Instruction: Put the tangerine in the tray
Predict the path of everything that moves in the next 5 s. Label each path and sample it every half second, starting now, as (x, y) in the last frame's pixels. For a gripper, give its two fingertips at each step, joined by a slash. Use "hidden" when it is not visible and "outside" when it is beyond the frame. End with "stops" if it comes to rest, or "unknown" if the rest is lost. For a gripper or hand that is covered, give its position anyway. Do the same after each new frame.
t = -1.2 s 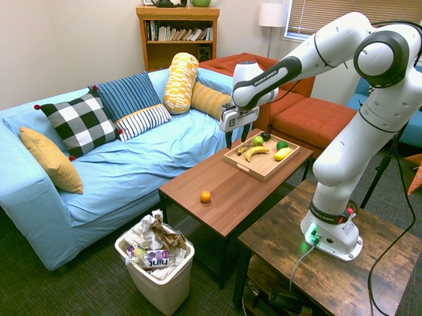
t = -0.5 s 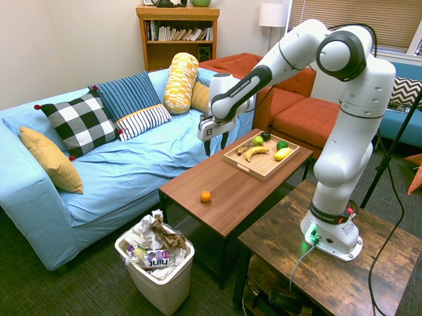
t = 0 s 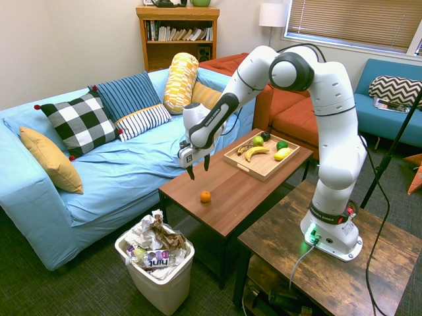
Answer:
orange tangerine: (206, 197) (206, 197) (206, 197) (206, 197) (206, 195) (207, 187) (216, 175) (238, 158) (254, 152) (256, 160) (255, 162)
robot gripper: (193, 180)/(206, 171) (192, 196)/(204, 185) (194, 201)/(206, 191) (196, 203)/(207, 192) (197, 200)/(208, 190) (200, 191)/(209, 184) (212, 178)/(219, 173) (234, 160)/(242, 156) (250, 153)/(257, 151) (252, 161)/(260, 159) (251, 163)/(259, 161)

